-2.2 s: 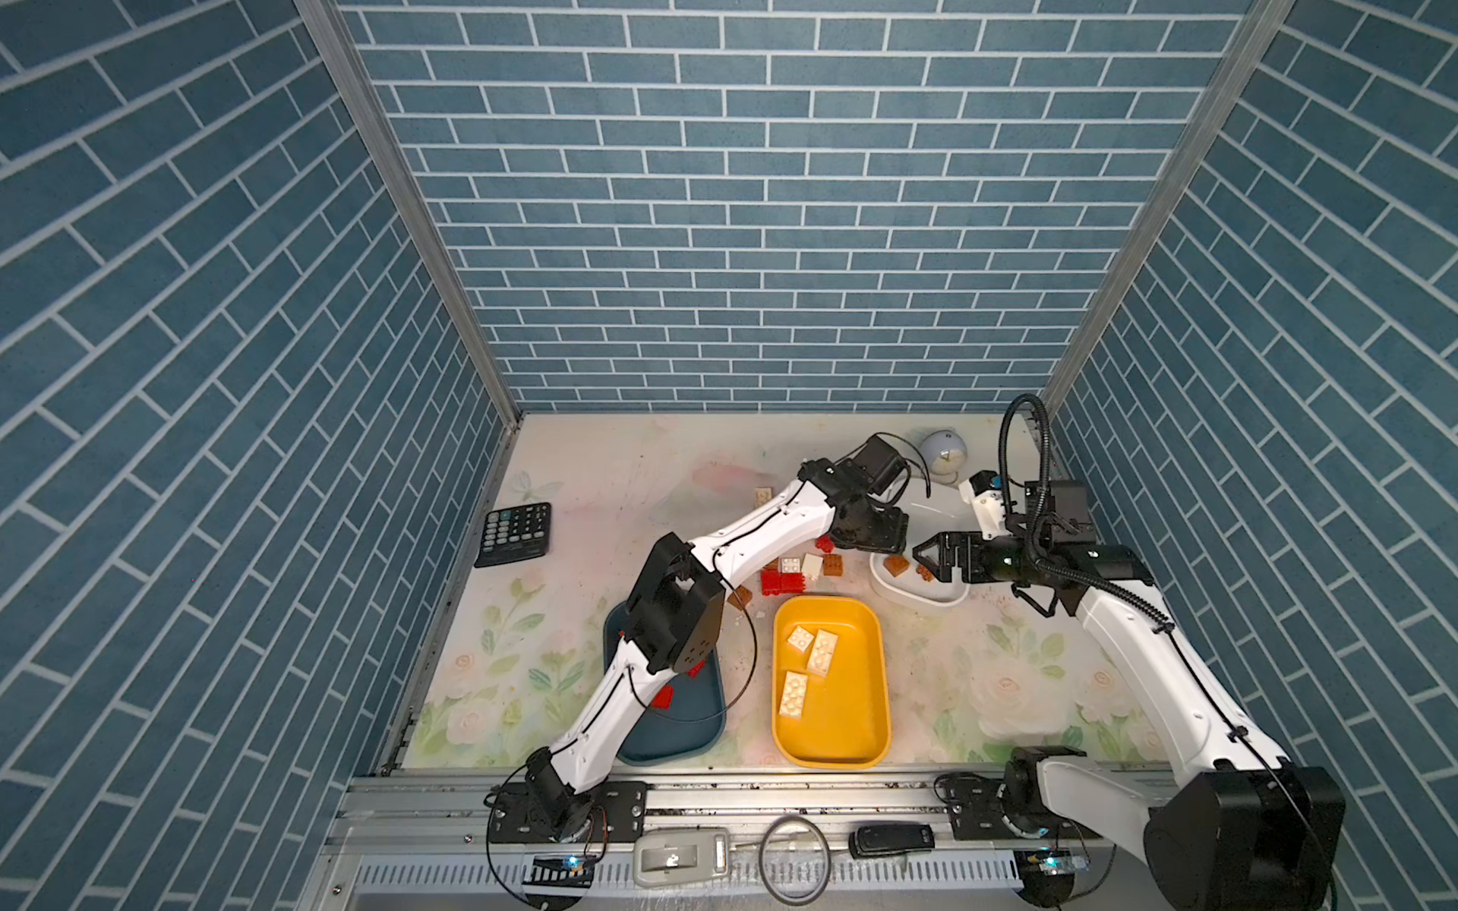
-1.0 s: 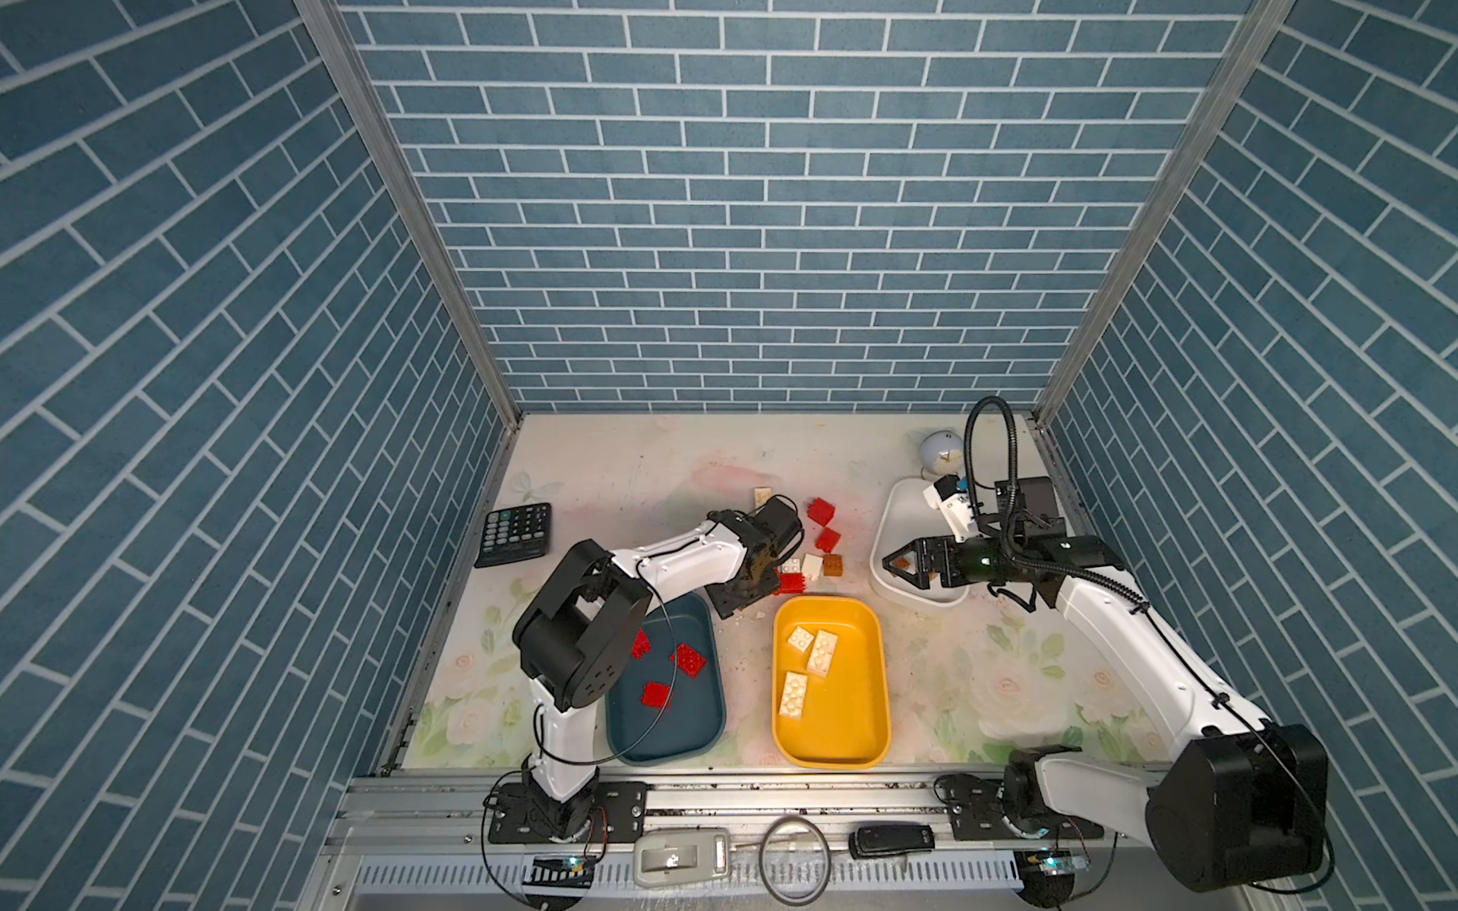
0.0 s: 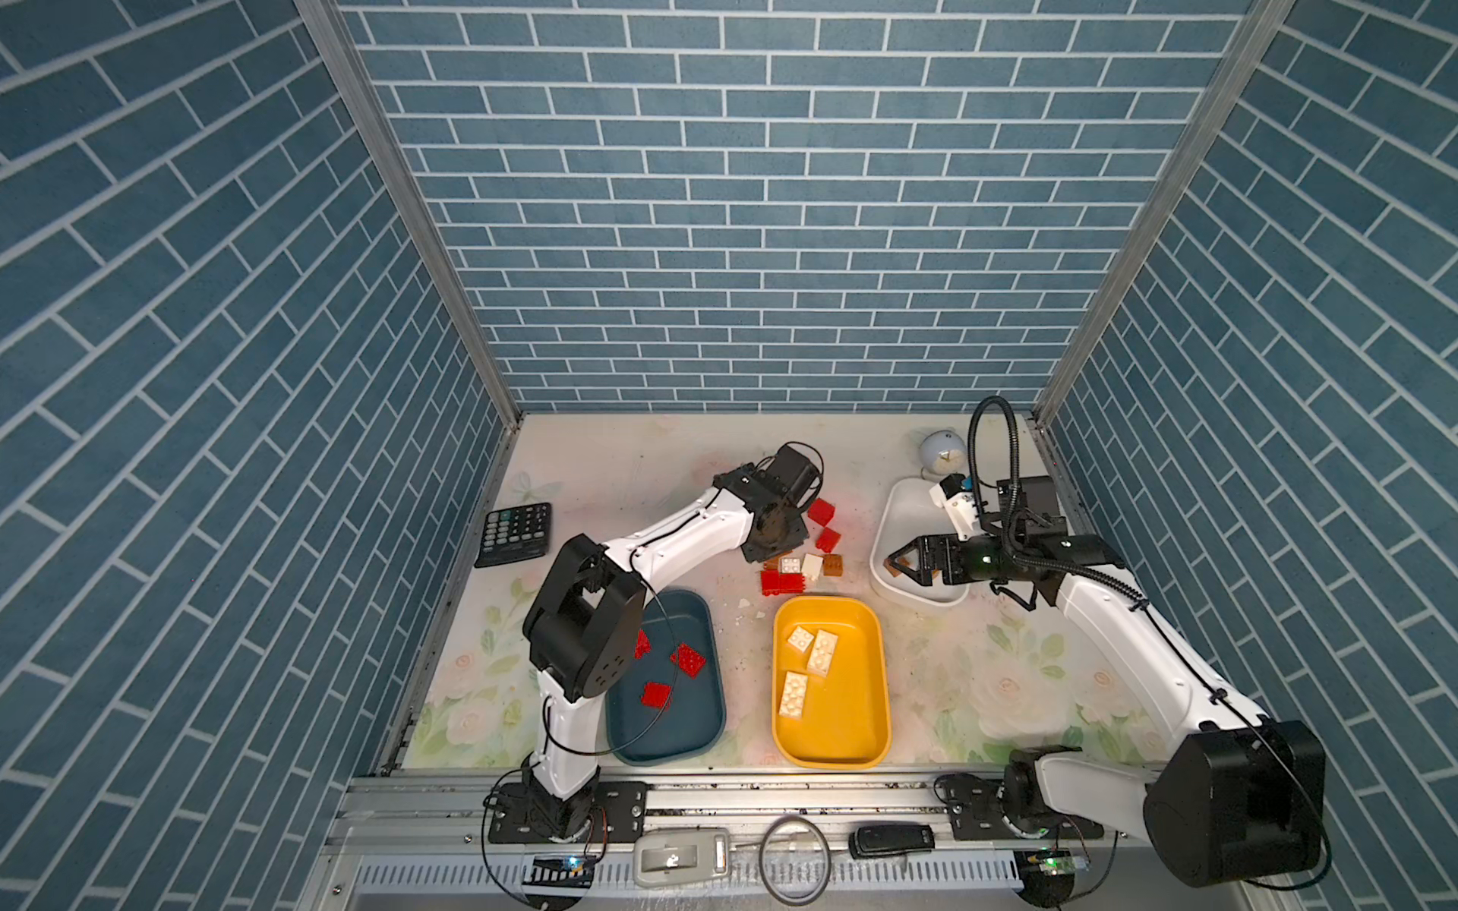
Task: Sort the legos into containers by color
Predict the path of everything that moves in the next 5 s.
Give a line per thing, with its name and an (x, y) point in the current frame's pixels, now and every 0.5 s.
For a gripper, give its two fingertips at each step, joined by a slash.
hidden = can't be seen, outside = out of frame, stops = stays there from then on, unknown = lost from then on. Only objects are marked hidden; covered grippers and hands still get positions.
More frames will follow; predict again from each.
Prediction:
long white lego brick: hidden hidden (763, 501) hidden (763, 506) hidden hidden hidden hidden hidden (838, 701)
robot's left gripper: (771, 547)/(789, 539) (875, 527)/(893, 524) (900, 557)/(933, 556) (820, 497)/(856, 497) (753, 497)/(787, 497) (748, 508)/(772, 508) (752, 509)/(769, 509) (751, 496)/(769, 496) (792, 570)/(812, 571) (818, 663)/(841, 666) (804, 665)/(840, 669)
robot's right gripper: (892, 559)/(931, 556) (911, 552)/(956, 549) (918, 556)/(964, 553) (911, 560)/(954, 558) (901, 559)/(942, 557) stops

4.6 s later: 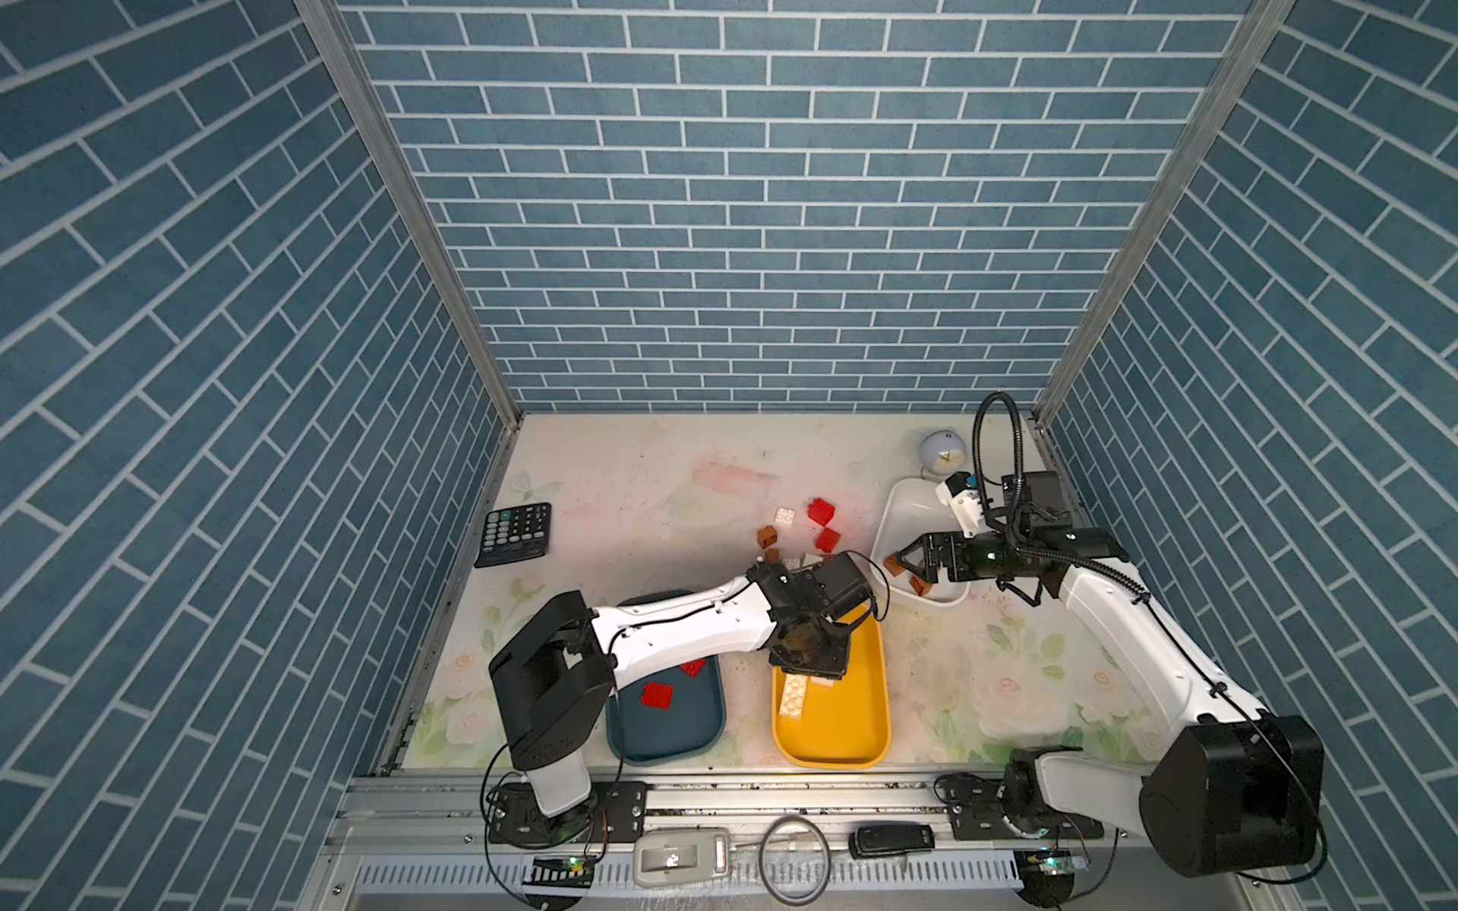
brown lego brick: (768, 535) (768, 535) hidden (768, 535) (767, 535) (763, 535) (761, 534) (763, 528) (838, 535) hidden (925, 512)
robot's left gripper: (814, 666)/(839, 669) (800, 659)/(839, 664) (753, 562)/(799, 562) (754, 532)/(788, 537) (755, 527)/(779, 535) (754, 529)/(769, 534) (755, 532)/(767, 536) (760, 523)/(772, 526) (834, 531)/(847, 533) (900, 529)/(913, 530) (860, 518)/(904, 523)

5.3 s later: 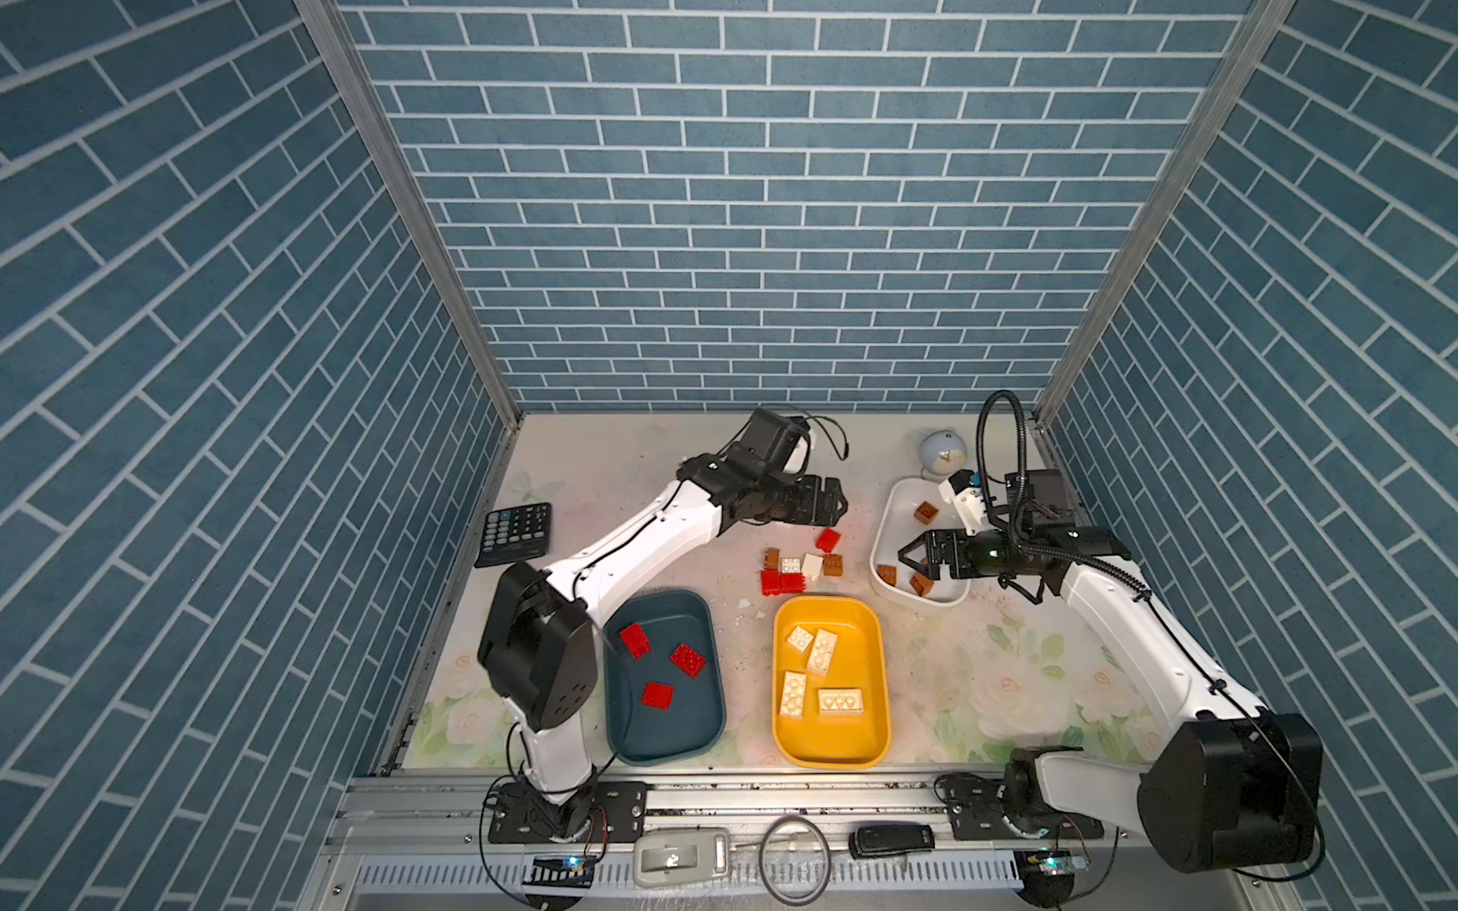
red lego brick: hidden (820, 510) (820, 510) (820, 510) (820, 510) (788, 524) (718, 582) (686, 606) (676, 620) stops
robot's left gripper: (798, 505)/(847, 508) (735, 523)/(780, 520) (725, 525)/(767, 520) (720, 524)/(761, 517) (716, 522)/(756, 514) (690, 517)/(730, 505) (671, 517)/(710, 498) stops
robot's right gripper: (900, 555)/(941, 554) (869, 533)/(908, 528) (827, 507)/(863, 496) (813, 511)/(836, 499) (813, 515)/(824, 508) (793, 520)/(804, 511) (714, 600)/(720, 585) (682, 624)/(689, 607) (685, 621)/(696, 593) (759, 567)/(778, 544) (769, 551)/(794, 546)

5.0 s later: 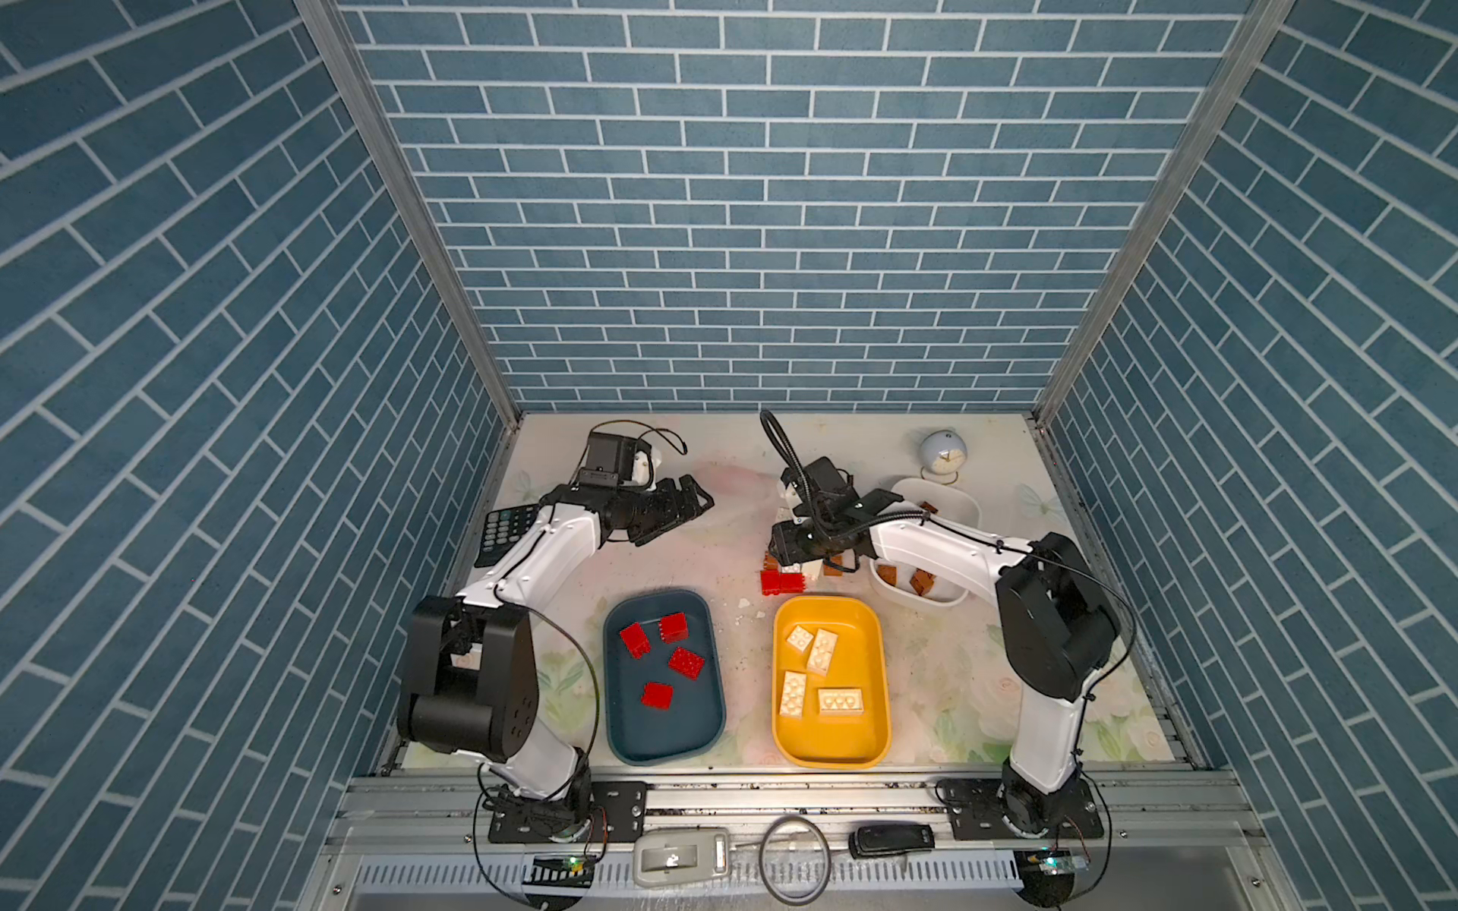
brown lego brick: (772, 558) (772, 558) hidden hidden hidden (904, 519) (907, 512) hidden hidden hidden hidden
robot's right gripper: (769, 551)/(794, 546) (758, 552)/(780, 549) (759, 556)/(771, 553) (779, 549)/(791, 545) (888, 519)/(901, 519) (895, 501)/(914, 502) (859, 484)/(885, 487) (794, 493)/(822, 499) (772, 508)/(800, 511) stops

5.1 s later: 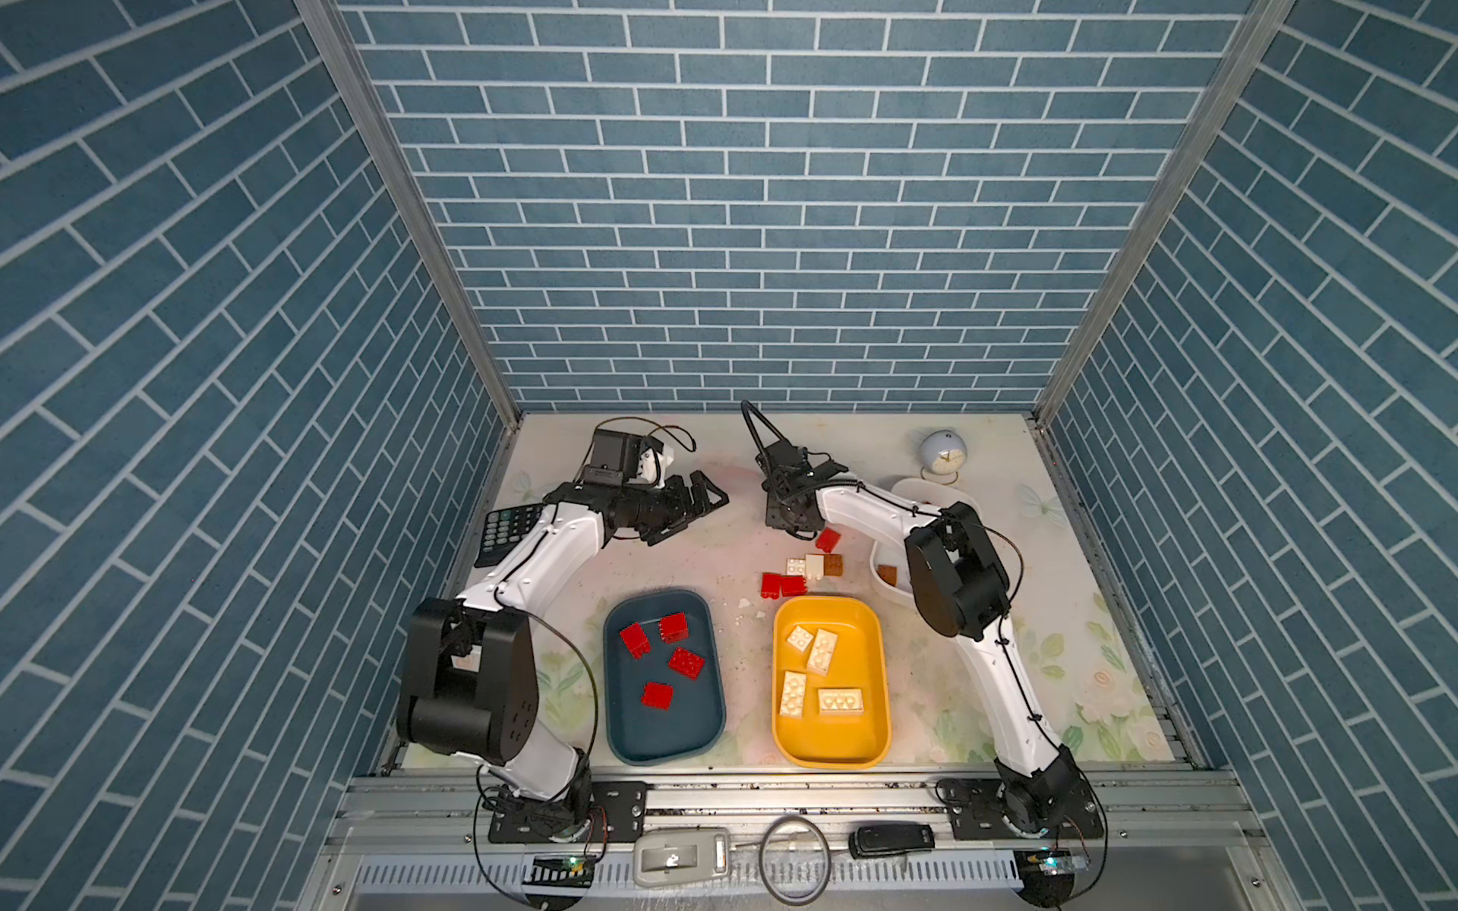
small white lego brick: hidden hidden (859, 640) (847, 656) stops
red lego brick: (827, 540) (827, 540) (827, 540) (827, 540) (827, 540) (827, 540) (827, 540) (820, 524) (734, 601) (701, 622) (690, 631)
robot's right gripper: (779, 517)/(794, 518) (804, 512)/(820, 513) (846, 615)/(861, 612) (839, 600)/(867, 595) (827, 531)/(856, 540) (814, 529)/(844, 539) (819, 534)/(836, 540) (810, 516)/(827, 518) (722, 599)/(736, 591) (678, 638)/(689, 626) (682, 627)/(702, 606)

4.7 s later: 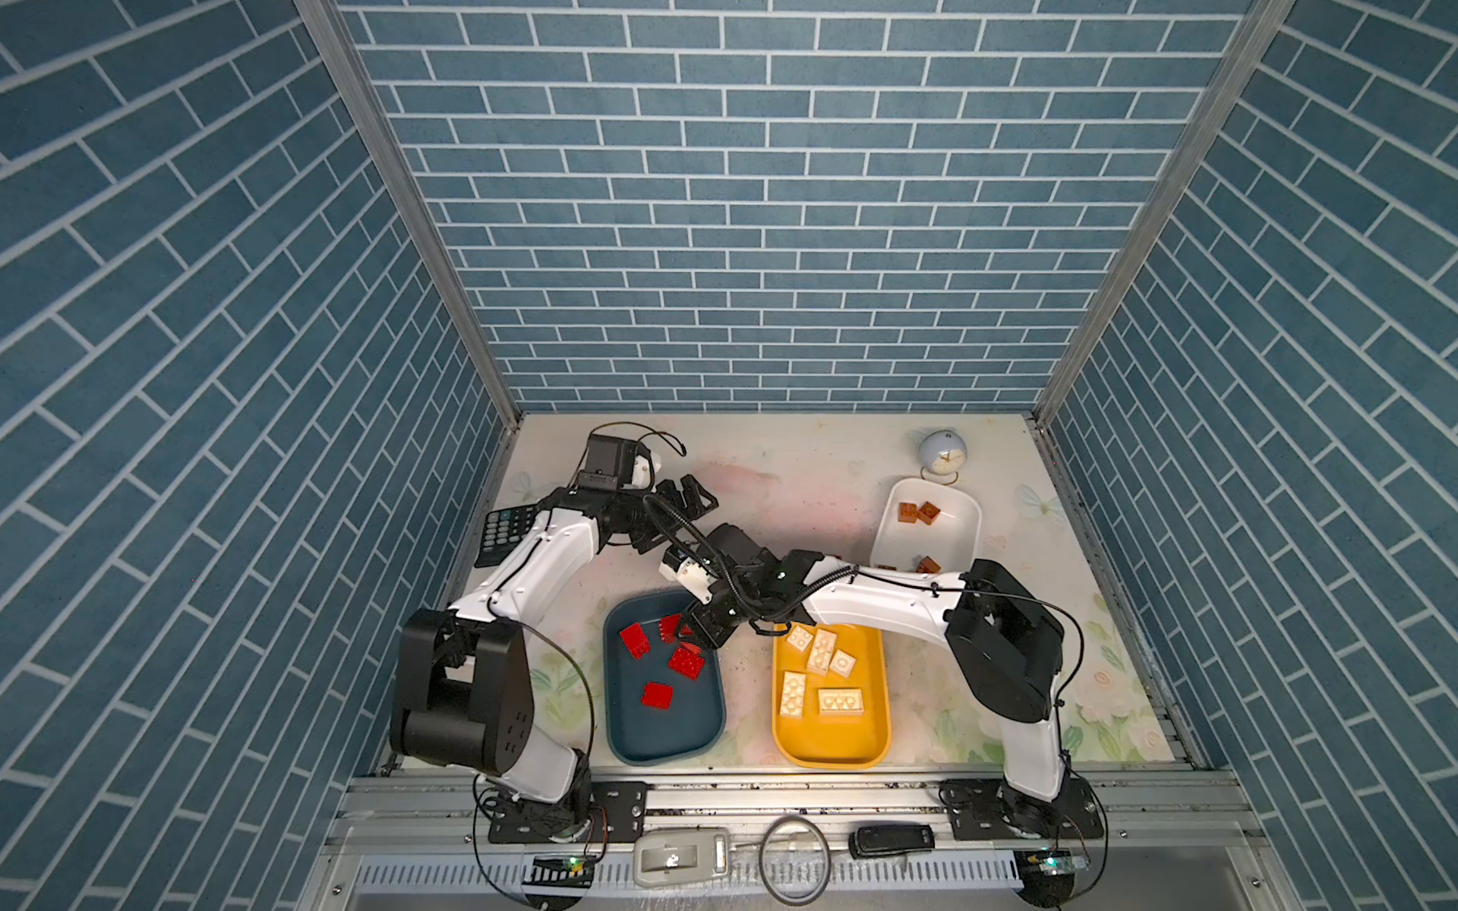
red lego brick: hidden hidden (772, 585) (772, 585) (772, 585) (771, 583) (763, 578) (732, 592) (665, 651) (647, 667) (647, 667)
robot's right gripper: (674, 637)/(690, 620) (717, 605)/(738, 584) (776, 588)/(795, 565) (765, 592)/(780, 565) (769, 595)/(781, 567) (767, 590)/(776, 565) (769, 583)/(776, 564) (729, 615)/(735, 591) (661, 661)/(664, 635) (676, 658)/(683, 619) (766, 591)/(791, 573)

